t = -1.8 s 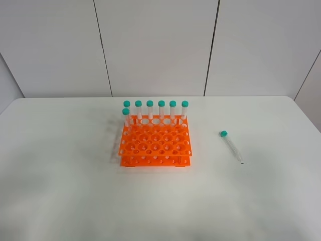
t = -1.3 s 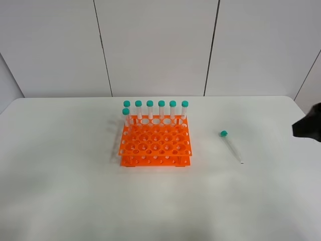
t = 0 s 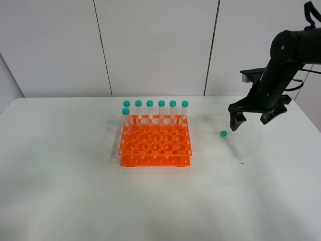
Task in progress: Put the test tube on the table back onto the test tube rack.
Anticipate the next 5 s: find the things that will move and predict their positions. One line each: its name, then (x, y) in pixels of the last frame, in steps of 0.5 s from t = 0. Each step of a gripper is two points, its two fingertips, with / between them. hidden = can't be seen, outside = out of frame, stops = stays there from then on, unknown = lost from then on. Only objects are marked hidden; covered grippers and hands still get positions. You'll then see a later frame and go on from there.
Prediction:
clear test tube with teal cap: (231, 146) (231, 146) (231, 146) (231, 146) (231, 146) (231, 146) (231, 146) (232, 146) (236, 137) (253, 128) (258, 118)
right gripper: (233, 131)/(264, 124) (230, 139)/(260, 133) (230, 142)/(259, 137) (228, 146)/(257, 141) (224, 151)/(253, 146) (224, 153)/(252, 148) (224, 154)/(252, 149) (229, 154)/(246, 151) (236, 147)/(244, 144) (251, 137)/(257, 138) (254, 128)/(260, 131)

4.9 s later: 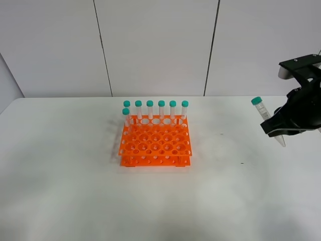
clear test tube with teal cap: (268, 121) (224, 109) (196, 128) (186, 131) (178, 131) (169, 132) (168, 134) (169, 134) (169, 134) (167, 135) (166, 137)
left gripper: outside outside outside outside (48, 95)/(37, 100) (103, 89)/(90, 99) (141, 103)/(124, 109) (154, 104)/(137, 113) (161, 107)/(145, 114) (170, 110)/(155, 114) (171, 108)/(157, 112)
right gripper: (264, 131)/(270, 135) (223, 123)/(228, 121) (198, 141)/(202, 138) (187, 145)/(192, 141) (179, 145)/(184, 140) (170, 147)/(175, 142) (168, 148)/(174, 144) (169, 149)/(175, 144) (168, 149)/(175, 145) (168, 152)/(174, 147) (167, 155)/(173, 150)

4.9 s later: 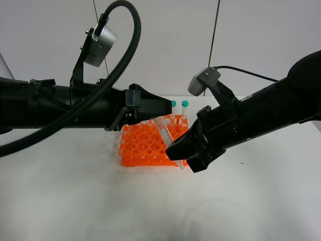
left gripper: (172, 107)/(156, 112) (169, 109)/(157, 113) (167, 111)/(158, 113) (164, 113)/(158, 114) stops
right gripper: (167, 155)/(174, 150) (166, 155)/(173, 150) (165, 155)/(172, 150) (163, 155)/(172, 148) (157, 160)/(176, 137) (172, 148)/(193, 124) (217, 120)/(244, 108) (257, 117)/(297, 112) (276, 134)/(320, 129) outside outside

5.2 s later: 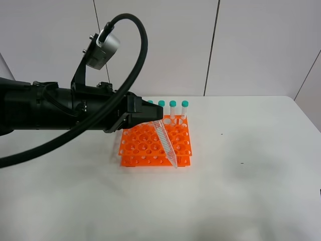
clear test tube with teal cap: (163, 137) (163, 137) (163, 137) (157, 131) (144, 117) (130, 104) (98, 76) (120, 93) (138, 97) (138, 104) (138, 111)
left gripper: (163, 112)/(157, 113) (163, 112)/(157, 113) (163, 112)/(157, 113) (156, 106)/(151, 107) (141, 90)/(136, 91) (126, 75)/(121, 76) (93, 59)/(96, 53) (116, 81)/(124, 76) (135, 84)/(144, 80) (135, 90)/(142, 87) (135, 96)/(142, 94)

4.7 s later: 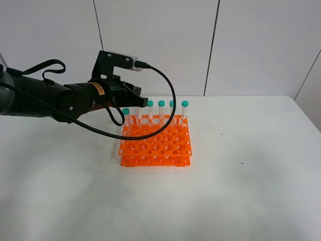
clear test tube with teal cap: (137, 107) (139, 113) (140, 117) (140, 120) (141, 126) stops
left gripper: (134, 93)/(141, 90) (135, 99)/(143, 96) (137, 102)/(145, 100) (137, 106)/(145, 104) (137, 113)/(145, 111) (137, 115)/(146, 112) (133, 108)/(141, 101) (122, 91)/(128, 73) (111, 97)/(99, 83) (84, 118)/(58, 114) (53, 135)/(25, 133)

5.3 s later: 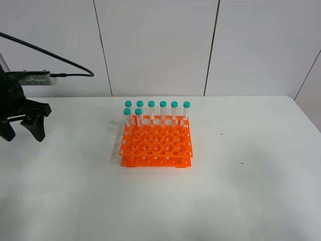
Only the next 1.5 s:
left gripper: (40, 141)/(10, 141) (10, 191)/(0, 191) outside outside

